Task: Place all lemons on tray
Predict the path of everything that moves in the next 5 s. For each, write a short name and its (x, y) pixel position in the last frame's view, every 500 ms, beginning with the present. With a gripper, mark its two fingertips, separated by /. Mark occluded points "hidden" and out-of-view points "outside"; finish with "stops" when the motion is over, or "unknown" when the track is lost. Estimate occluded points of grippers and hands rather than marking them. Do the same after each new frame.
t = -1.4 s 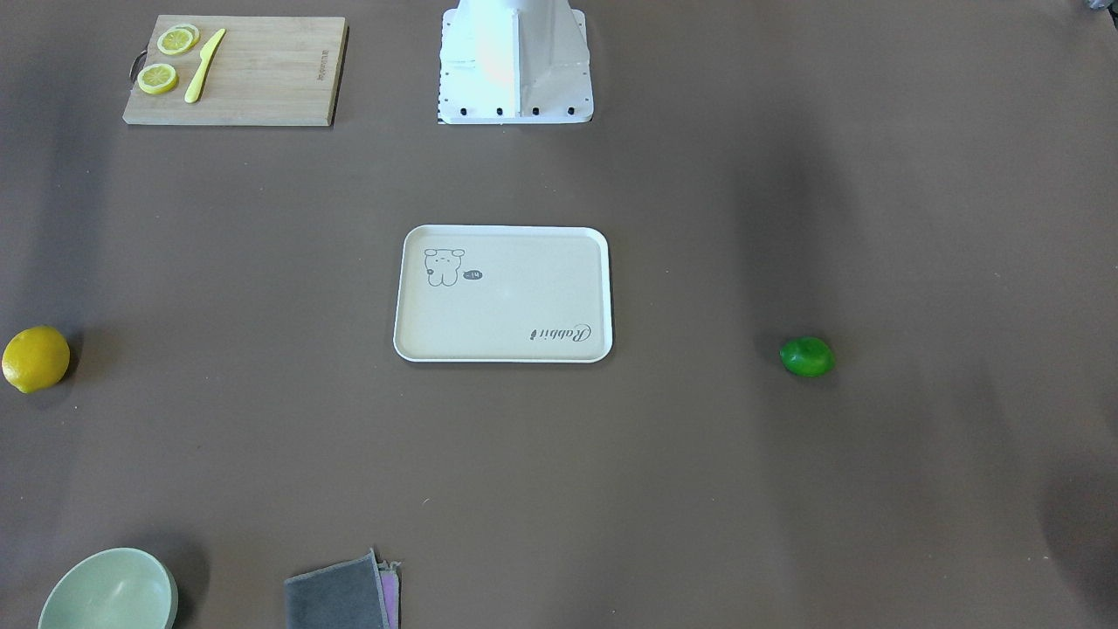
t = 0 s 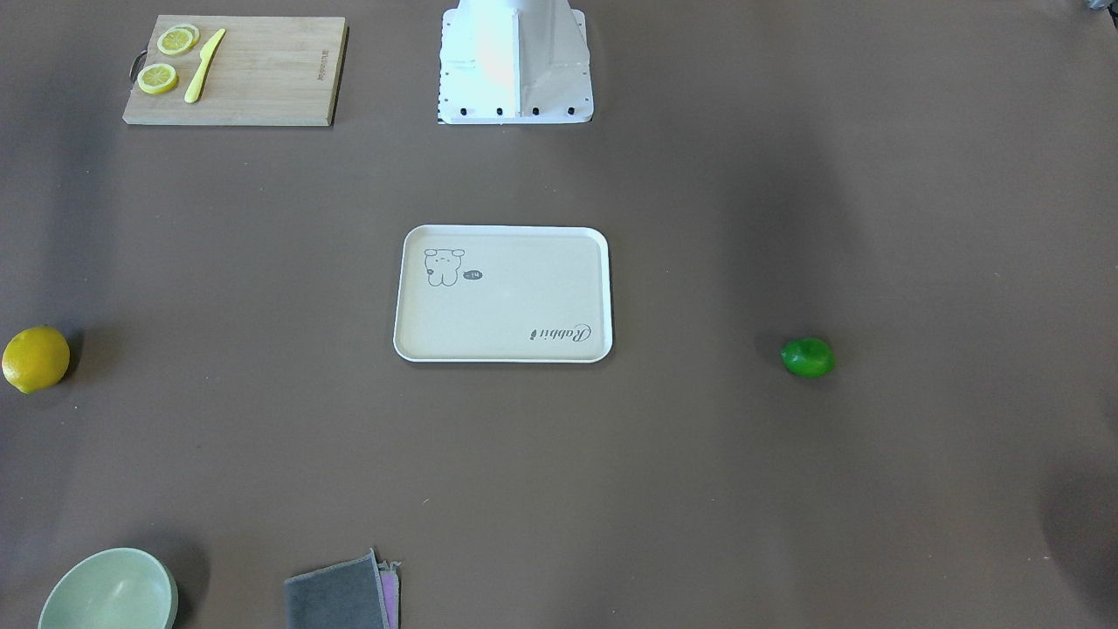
green lime: (805, 356) (805, 356) (805, 356) (805, 356) (805, 356) (805, 356) (788, 350) (727, 328) (667, 306) (620, 292) (590, 288)
robot's left gripper: outside outside (1085, 302)/(1013, 261) (910, 371)/(847, 330) (845, 384)/(794, 340) (833, 379)/(788, 334) (831, 379)/(791, 337) (813, 371)/(784, 341) (731, 335)/(697, 311) (610, 296)/(576, 277) (605, 294)/(556, 269)

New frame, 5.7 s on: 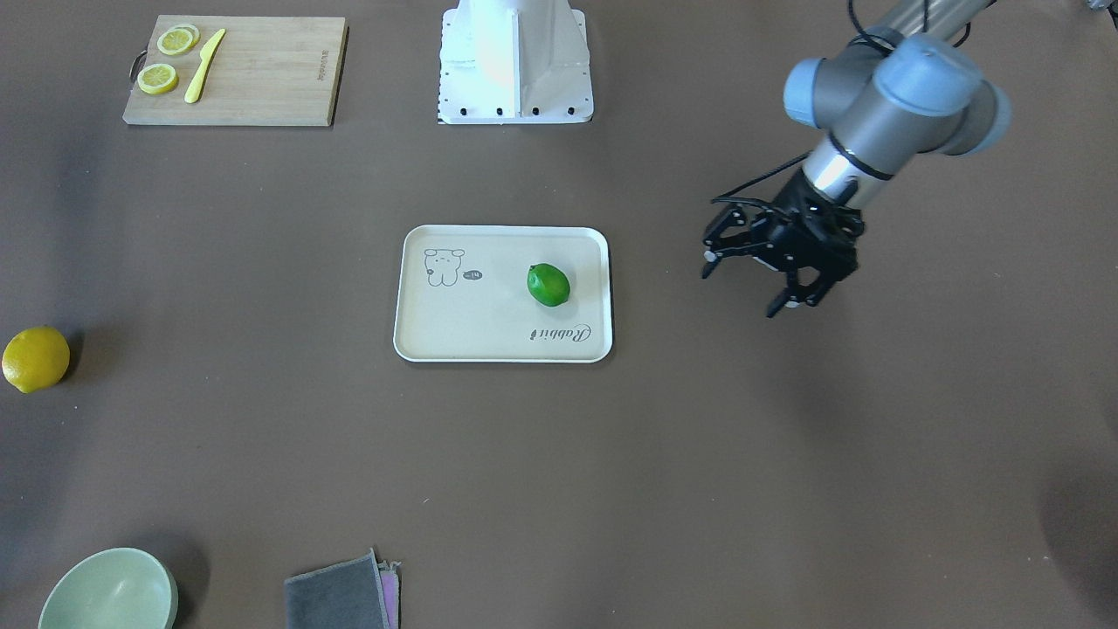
yellow lemon: (35, 358) (35, 358) (35, 358) (47, 359) (63, 361) (80, 363) (197, 341) (348, 304) (430, 298) (447, 308) (447, 308)
robot's left gripper: (765, 312)/(706, 278) (902, 319)/(840, 280) (909, 319)/(847, 280) (908, 318)/(846, 279) (908, 318)/(846, 280) (906, 319)/(844, 280) (905, 319)/(844, 281) (904, 320)/(842, 281) (903, 320)/(841, 281) (903, 319)/(841, 280) (914, 321)/(852, 282)
robot's right gripper: outside outside (49, 346)/outside (72, 344)/outside (73, 351)/(20, 363) (104, 355)/(51, 366) (231, 340)/(184, 342) (391, 305)/(347, 300) (467, 283)/(423, 275) (458, 276)/(392, 268) (325, 283)/(247, 288)

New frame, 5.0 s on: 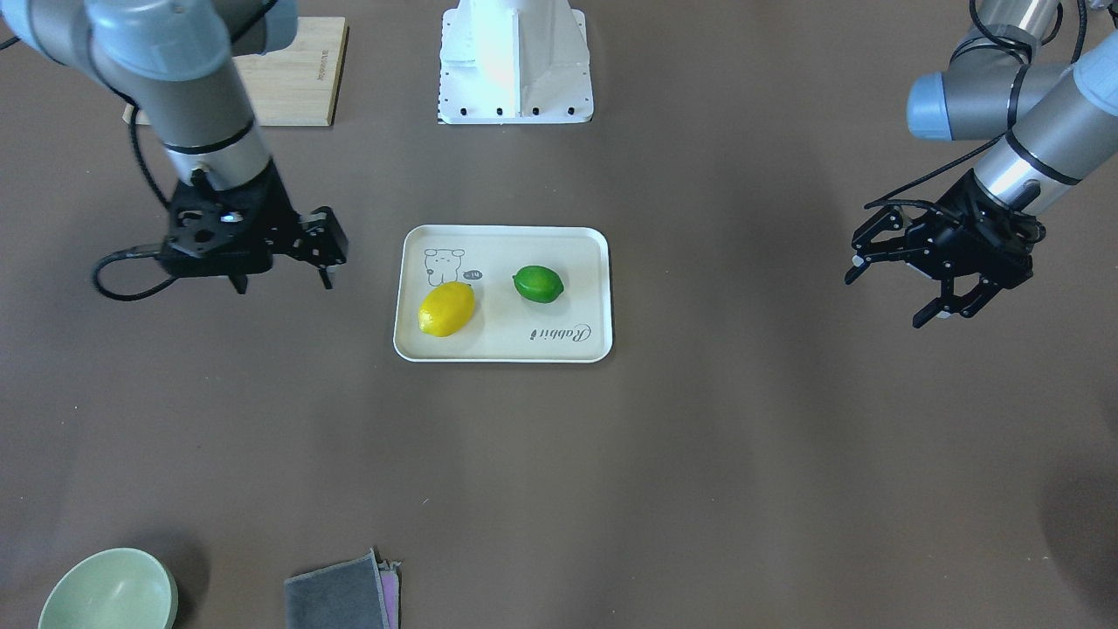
robot's left gripper: (914, 321)/(852, 282) (1068, 321)/(993, 279) outside outside outside outside outside stops
robot's right gripper: (325, 283)/(247, 288) (48, 277)/outside outside outside outside outside outside outside outside outside outside

